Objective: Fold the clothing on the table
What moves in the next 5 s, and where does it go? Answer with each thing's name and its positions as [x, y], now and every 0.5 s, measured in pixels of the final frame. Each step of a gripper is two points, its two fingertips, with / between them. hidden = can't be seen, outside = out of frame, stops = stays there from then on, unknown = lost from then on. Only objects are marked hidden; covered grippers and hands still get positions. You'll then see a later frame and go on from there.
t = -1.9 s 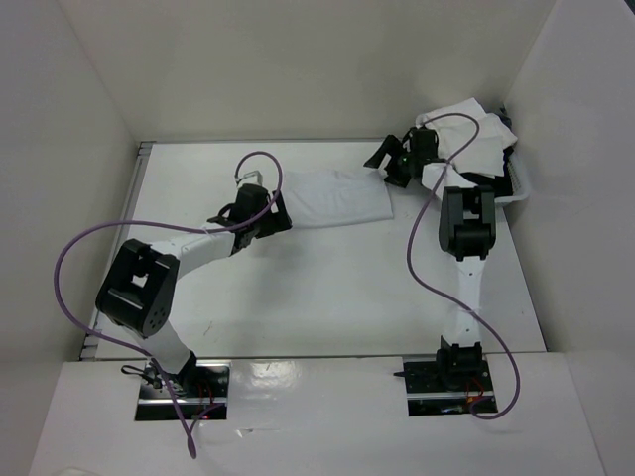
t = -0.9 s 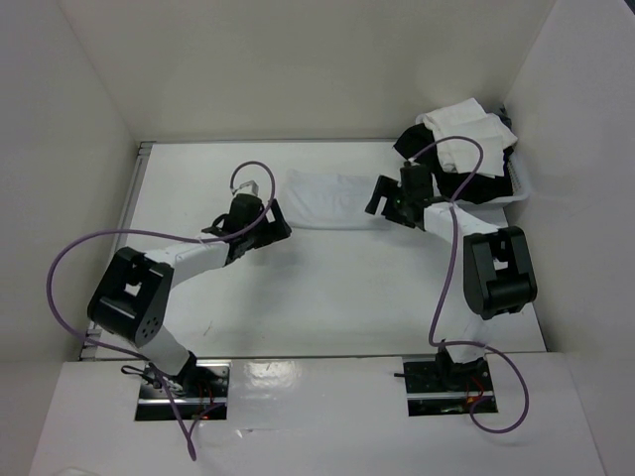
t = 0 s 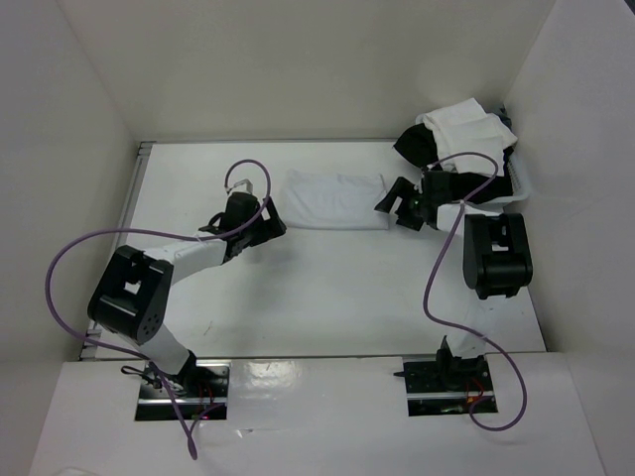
white garment: [334, 201] [333, 201] [332, 200] [339, 202] [324, 198] [301, 197] [297, 197] [284, 186] [279, 182] [281, 184] [319, 233]
robot's left gripper: [257, 236]/[284, 227] [256, 235]/[282, 225] [254, 235]/[281, 226] [253, 235]/[279, 225] [251, 236]/[277, 226] [242, 243]/[269, 232] [233, 241]/[259, 228] [226, 249]/[252, 235] [230, 256]/[256, 242] [237, 234]/[265, 221] [240, 239]/[269, 227]
robot's right gripper: [376, 208]/[396, 221] [374, 214]/[385, 221] [375, 220]/[375, 220] [384, 215]/[384, 215] [360, 192]/[360, 192] [318, 186]/[318, 186] [302, 182]/[302, 182] [278, 180]/[278, 180] [281, 187]/[281, 187] [288, 202]/[288, 202] [339, 199]/[339, 199]

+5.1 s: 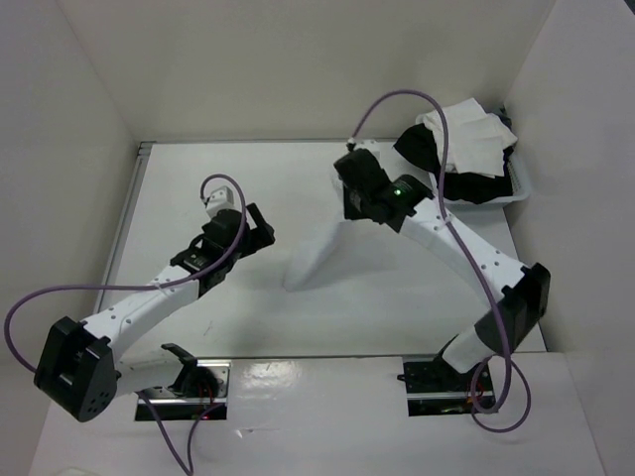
white garment: [325, 241] [333, 265] [334, 267] [335, 269] [338, 264] [332, 261] [325, 262] [327, 266] stops
robot's left gripper: [242, 240]/[271, 228] [251, 249]/[281, 240] [279, 260]/[310, 255] [313, 265]/[344, 264] [317, 262]/[347, 260] [283, 252]/[312, 245] [272, 249]/[301, 240] [275, 244]/[305, 235] [276, 253]/[306, 246] [269, 254]/[300, 246] [267, 255]/[298, 248]
robot's right gripper: [351, 208]/[351, 208] [361, 249]/[361, 249] [379, 258]/[379, 258] [381, 264]/[381, 264] [382, 262]/[382, 262] [381, 270]/[381, 270] [377, 277]/[378, 277] [360, 293]/[377, 298] [357, 303]/[376, 311] [367, 287]/[385, 298] [363, 292]/[383, 301]

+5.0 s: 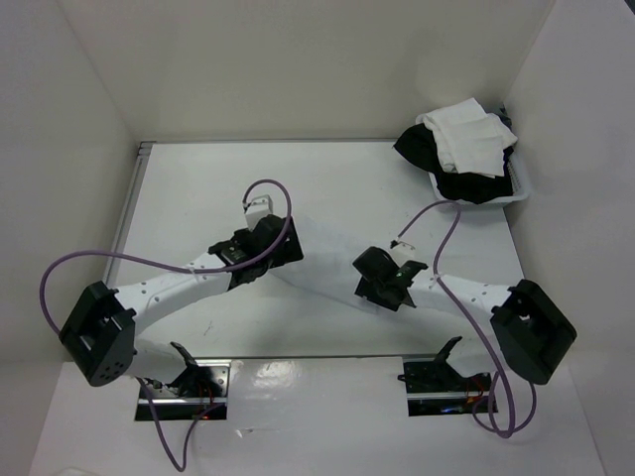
white garment: [330, 266] [326, 263] [323, 255] [317, 253] [315, 252] [312, 252] [312, 251] [312, 251] [309, 251] [304, 251] [298, 252]
robot's left gripper: [266, 255]/[298, 247] [263, 256]/[295, 249] [262, 256]/[294, 249] [257, 256]/[289, 249] [268, 268]/[300, 261] [293, 283]/[324, 279] [287, 271]/[319, 267] [277, 276]/[309, 273] [283, 285]/[314, 284] [280, 293]/[312, 290] [265, 292]/[298, 286]
robot's right gripper: [363, 292]/[383, 300] [364, 288]/[364, 288] [369, 272]/[369, 272] [359, 264]/[359, 264] [356, 263]/[356, 263] [355, 264]/[355, 264] [356, 265]/[356, 265] [357, 264]/[357, 264] [350, 251]/[350, 251] [320, 249]/[320, 249] [296, 250]/[296, 250]

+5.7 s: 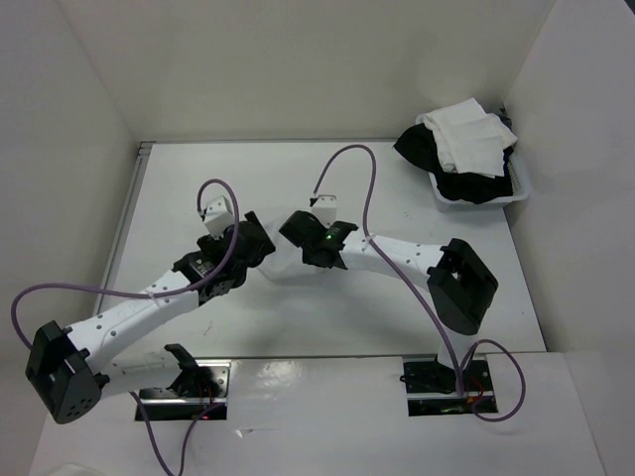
white garment: [291, 253] [282, 250] [270, 241] [259, 220] stops
robot's left gripper: [234, 252]/[265, 237] [205, 251]/[232, 233] [201, 259]/[228, 241] [201, 262]/[227, 243] [202, 263]/[227, 244] [203, 263]/[229, 244] [203, 261]/[229, 243] [205, 265]/[231, 248] stops
robot's right gripper: [317, 253]/[317, 253] [305, 237]/[305, 237] [282, 234]/[282, 234] [247, 211]/[252, 210] [247, 227]/[270, 220] [242, 226]/[266, 218] [225, 208]/[249, 199] [238, 199]/[262, 192] [245, 212]/[269, 206] [240, 222]/[264, 218] [245, 201]/[273, 195]

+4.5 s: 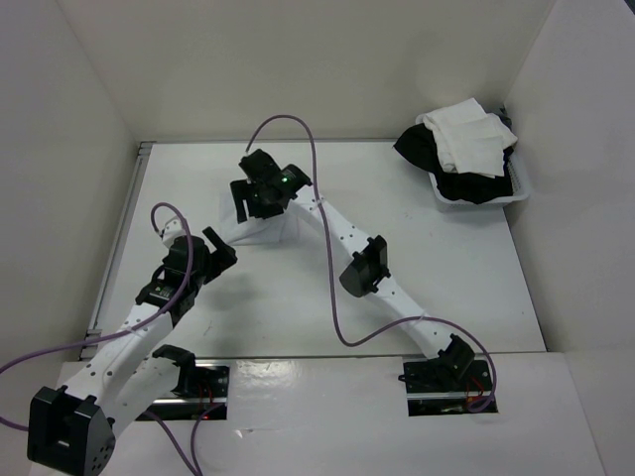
robot's right gripper: [239, 222]/[263, 218] [245, 202]/[273, 196] [291, 223]/[321, 215] [322, 239]/[349, 239] [295, 237]/[319, 236] [275, 243]/[296, 241] [258, 241]/[276, 239] [250, 222]/[268, 221] [254, 231]/[271, 229] [249, 229]/[265, 228] [230, 219]/[243, 216]

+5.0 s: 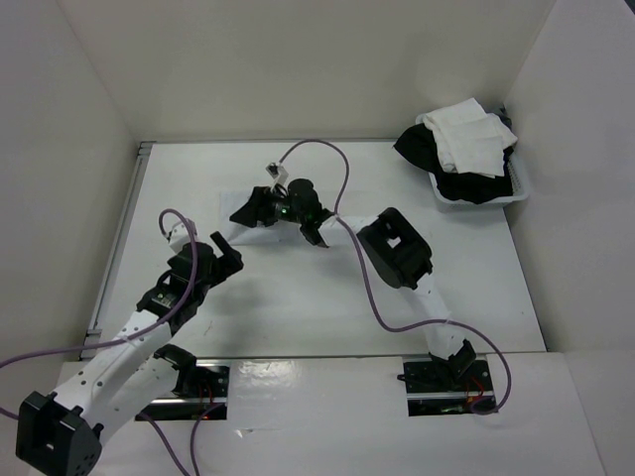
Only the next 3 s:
robot's right gripper: [230, 219]/[243, 216] [207, 221]/[217, 216] [226, 208]/[238, 201] [231, 219]/[243, 213] [225, 215]/[238, 209] [219, 215]/[232, 212] [238, 212]/[258, 206]

